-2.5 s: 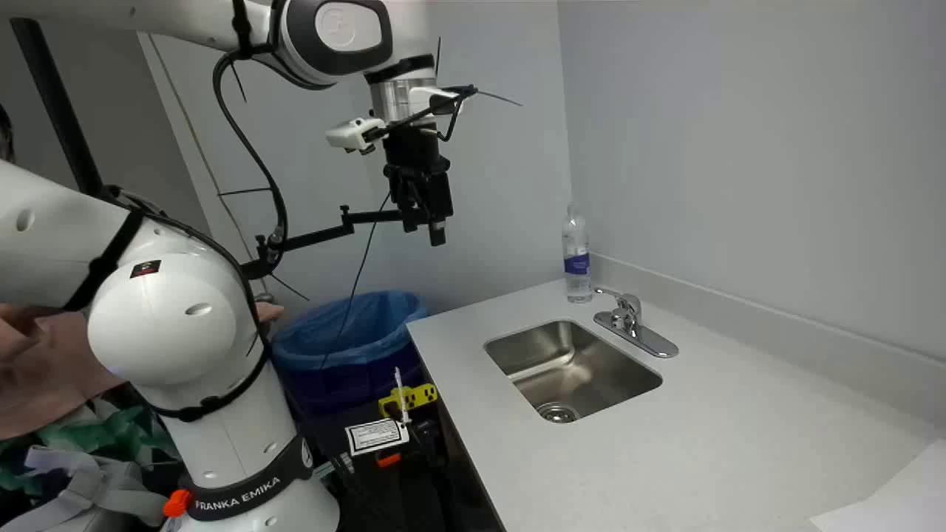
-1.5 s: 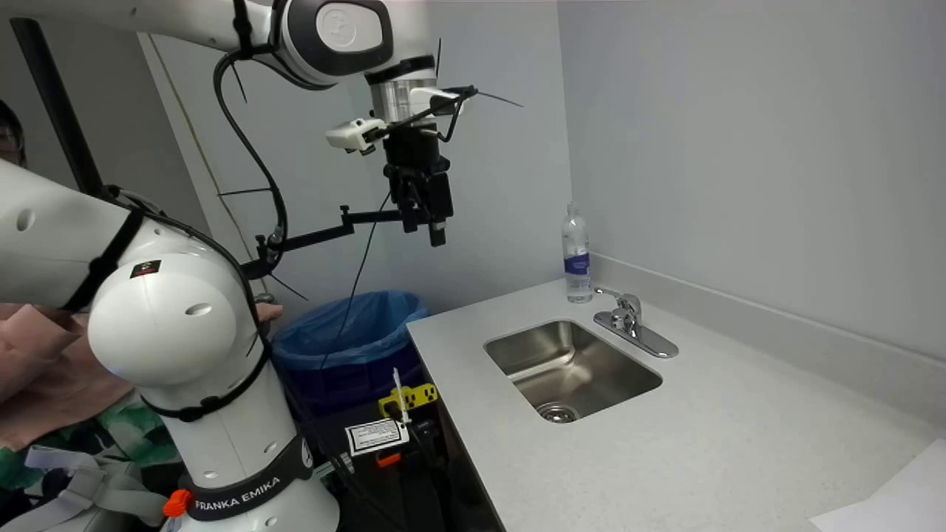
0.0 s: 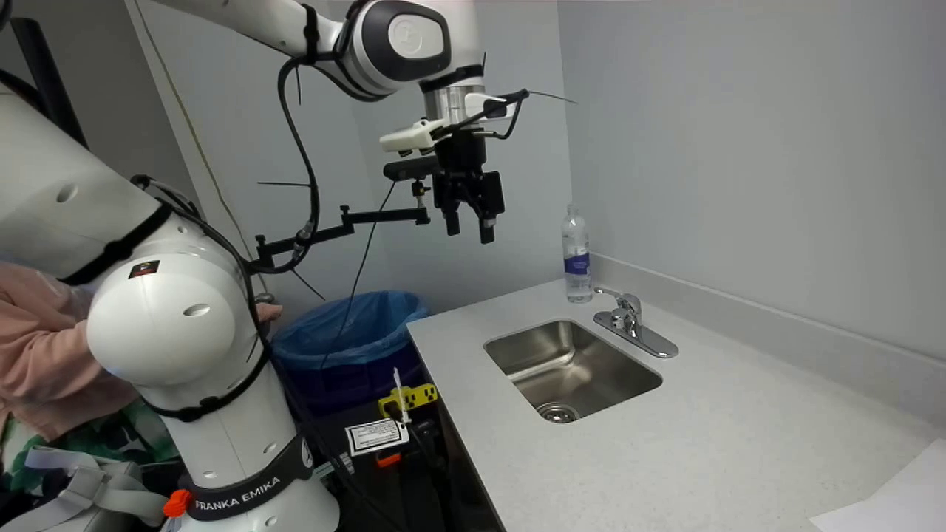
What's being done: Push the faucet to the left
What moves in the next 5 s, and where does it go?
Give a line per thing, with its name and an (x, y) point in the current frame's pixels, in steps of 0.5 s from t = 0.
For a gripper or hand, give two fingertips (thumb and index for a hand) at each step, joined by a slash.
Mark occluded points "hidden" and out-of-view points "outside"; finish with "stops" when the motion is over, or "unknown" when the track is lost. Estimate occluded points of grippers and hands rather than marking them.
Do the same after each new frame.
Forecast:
human hand on the right: (268, 304)/(281, 309) (268, 304)/(281, 309) (268, 304)/(281, 309) (268, 304)/(281, 309) (268, 304)/(281, 309) (268, 304)/(281, 309) (267, 305)/(282, 311) (266, 307)/(284, 318) (267, 310)/(291, 329) (269, 311)/(300, 336) (270, 309)/(301, 335)
human hand on the left: outside (98, 287)/(114, 297) (81, 307)/(103, 315) outside outside outside outside outside outside outside outside
gripper: (488, 242)/(457, 235) (509, 244)/(475, 240) (509, 243)/(475, 239) (512, 241)/(478, 238) (541, 226)/(504, 226) (581, 226)/(540, 228) (624, 236)/(579, 242) (659, 255)/(611, 261) (685, 284)/(637, 286) (696, 314)/(650, 313) (697, 325)/(652, 323)

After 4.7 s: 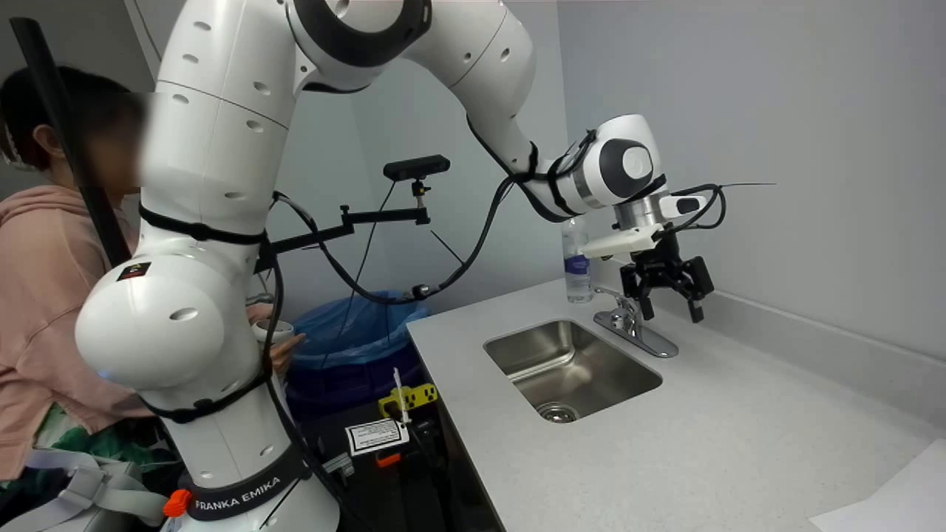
chrome faucet spout: (624, 315) (624, 315) (623, 315) (620, 315) (617, 314) (607, 313) (598, 311) (590, 308) (586, 305) stops
human hand on the right: (270, 310)/(303, 337) (267, 309)/(291, 333) (262, 310)/(274, 329) (262, 308)/(272, 326) (263, 307)/(273, 322) (262, 306)/(273, 314) (261, 304)/(273, 309) (260, 297)/(274, 308) (261, 291)/(276, 302) (264, 285)/(283, 284) (268, 282)/(291, 265)
gripper: (697, 320)/(651, 319) (694, 328)/(649, 326) (673, 323)/(632, 319) (668, 323)/(627, 318) (666, 325)/(625, 319) (643, 323)/(604, 318) (632, 319)/(593, 315) (615, 314)/(578, 310) (609, 311)/(573, 308) (604, 306)/(569, 304) (602, 301)/(567, 299)

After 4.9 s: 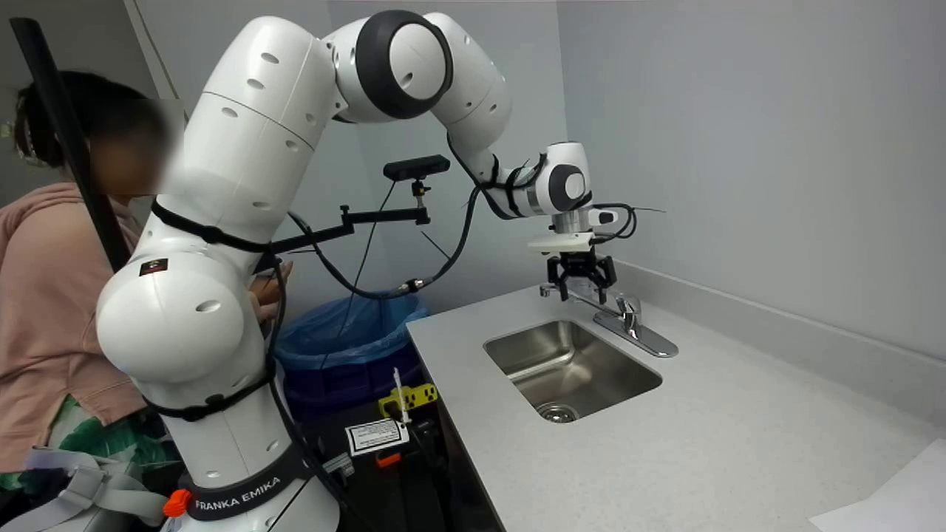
human hand on the right: (268, 282)/(291, 265) (267, 283)/(290, 269) (263, 291)/(276, 295) (263, 304)/(276, 309) (263, 304)/(276, 309) (263, 304)/(275, 309) (262, 295)/(274, 299) (259, 279)/(271, 282) (259, 273)/(273, 274) (263, 268)/(278, 263) (266, 263)/(282, 256)
gripper: (602, 302)/(567, 300) (602, 301)/(567, 298) (602, 302)/(567, 299) (601, 303)/(567, 299) (594, 307)/(563, 302) (581, 308)/(567, 305) (572, 300)/(572, 300) (571, 300)/(571, 299) (568, 298)/(568, 298) (560, 292)/(560, 292) (561, 289)/(561, 289)

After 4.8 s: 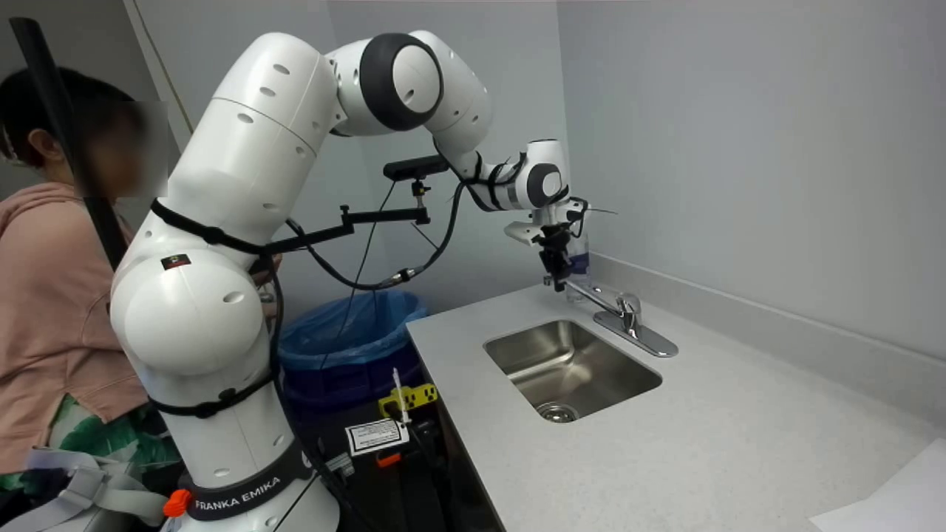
chrome faucet spout: (587, 296) (588, 294) (592, 293) (595, 292) (598, 291) (603, 290) stops
human hand on the right: (265, 265)/(281, 257) (267, 262)/(284, 254) (271, 260)/(289, 254) (277, 258)/(295, 254) (281, 256)/(301, 256) (286, 256)/(303, 257) (287, 259)/(303, 261) (279, 275)/(293, 278) (271, 292)/(283, 295) (265, 304)/(275, 309) (265, 304)/(277, 309)
gripper: (560, 290)/(560, 290) (563, 288)/(562, 288) (566, 284)/(566, 284) (571, 281)/(571, 281) (576, 278)/(576, 278) (582, 275)/(582, 275) (590, 270)/(590, 270) (600, 266)/(600, 266) (616, 270)/(616, 270) (606, 253)/(606, 253) (595, 239)/(594, 239)

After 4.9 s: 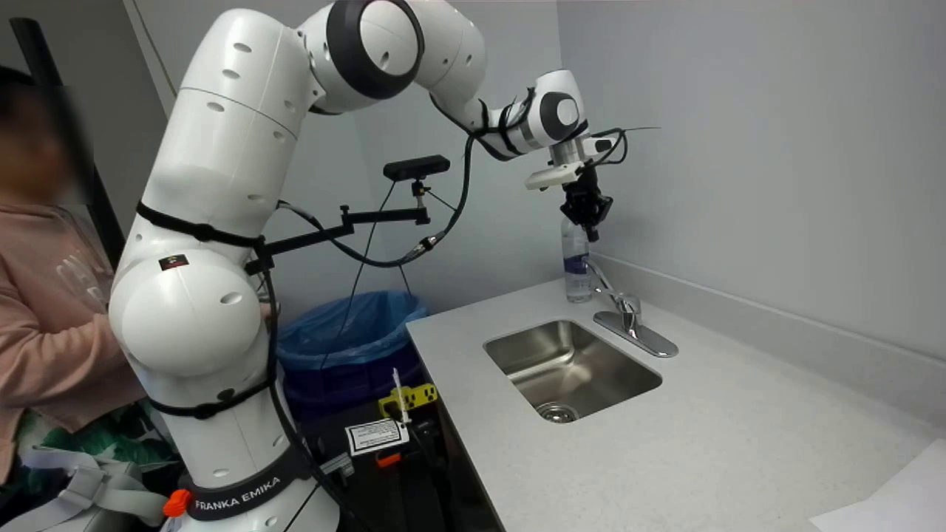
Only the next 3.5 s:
human hand on the left: outside (106, 288)/(124, 297) (101, 290)/(119, 297) (95, 289)/(114, 295) (94, 285)/(113, 290) (86, 310)/(105, 321) (68, 342)/(87, 359) (53, 355)/(71, 374)
gripper: (596, 240)/(595, 240) (586, 237)/(586, 237) (562, 236)/(562, 236) (560, 231)/(542, 233) (566, 214)/(532, 219) stops

